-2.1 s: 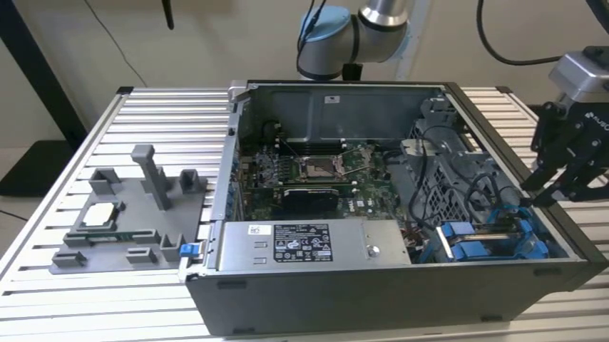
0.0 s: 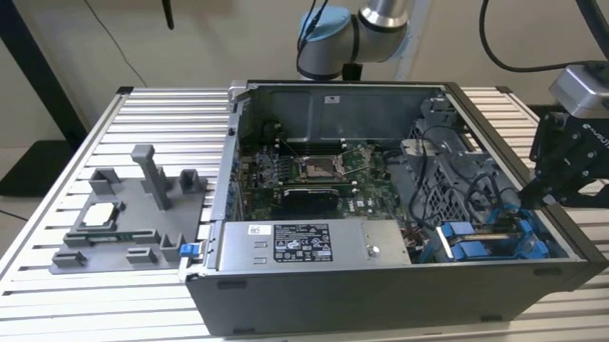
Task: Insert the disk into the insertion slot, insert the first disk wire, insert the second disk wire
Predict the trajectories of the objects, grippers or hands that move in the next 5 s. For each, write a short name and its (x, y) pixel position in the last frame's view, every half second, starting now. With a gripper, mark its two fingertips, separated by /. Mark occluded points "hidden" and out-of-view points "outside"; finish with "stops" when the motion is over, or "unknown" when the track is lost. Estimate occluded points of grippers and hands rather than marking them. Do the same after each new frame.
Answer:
gripper: (519, 169)/(556, 227) (528, 202)/(528, 202) (528, 202)/(528, 202) (528, 199)/(528, 199) (526, 194)/(526, 194) (522, 189)/(522, 189) (515, 185)/(515, 185) (501, 184)/(501, 184) (492, 185)/(492, 185) (490, 188)/(490, 188) (486, 193)/(486, 193)

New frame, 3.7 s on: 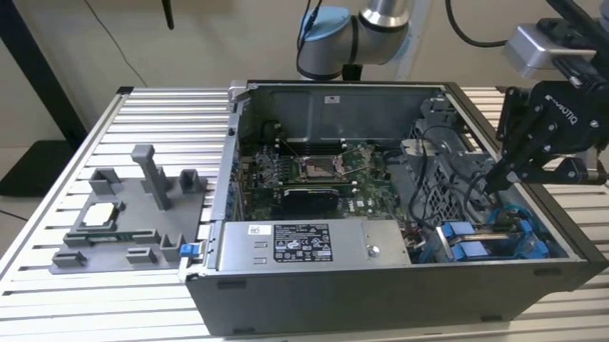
gripper: (495, 184)/(495, 184) (491, 186)/(491, 186) (489, 190)/(489, 190) (485, 196)/(485, 196) (487, 199)/(487, 199) (487, 204)/(487, 204) (488, 210)/(488, 210) (489, 215)/(489, 215) (490, 217)/(490, 217) stops

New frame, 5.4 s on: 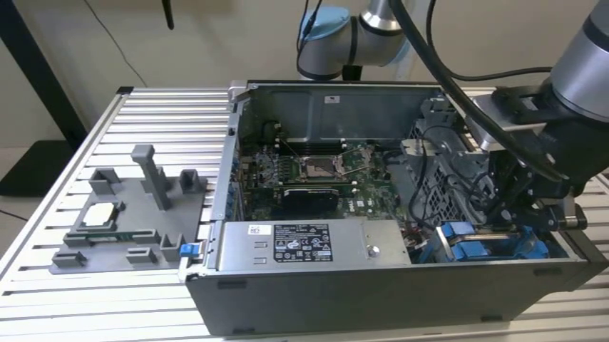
gripper: (494, 217)/(494, 217) (496, 217)/(496, 217) (497, 217)/(497, 217) (496, 218)/(496, 218) (495, 218)/(495, 218) (494, 219)/(494, 219) (494, 219)/(494, 219) (494, 219)/(494, 219) (493, 220)/(493, 220) (492, 222)/(492, 222) (483, 186)/(513, 247)

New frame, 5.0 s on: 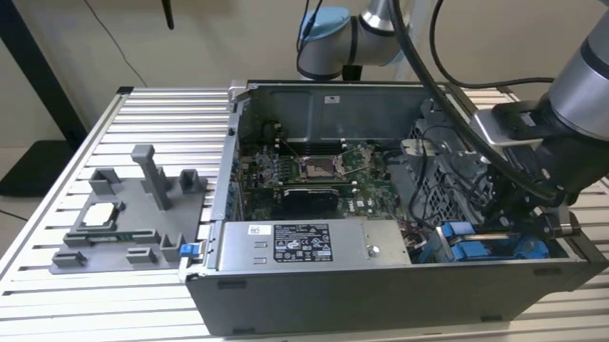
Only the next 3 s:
gripper: (483, 186)/(513, 247) (488, 178)/(519, 241) (487, 177)/(518, 239) (488, 173)/(521, 236) (498, 167)/(532, 230) (504, 158)/(540, 221) (508, 151)/(546, 215)

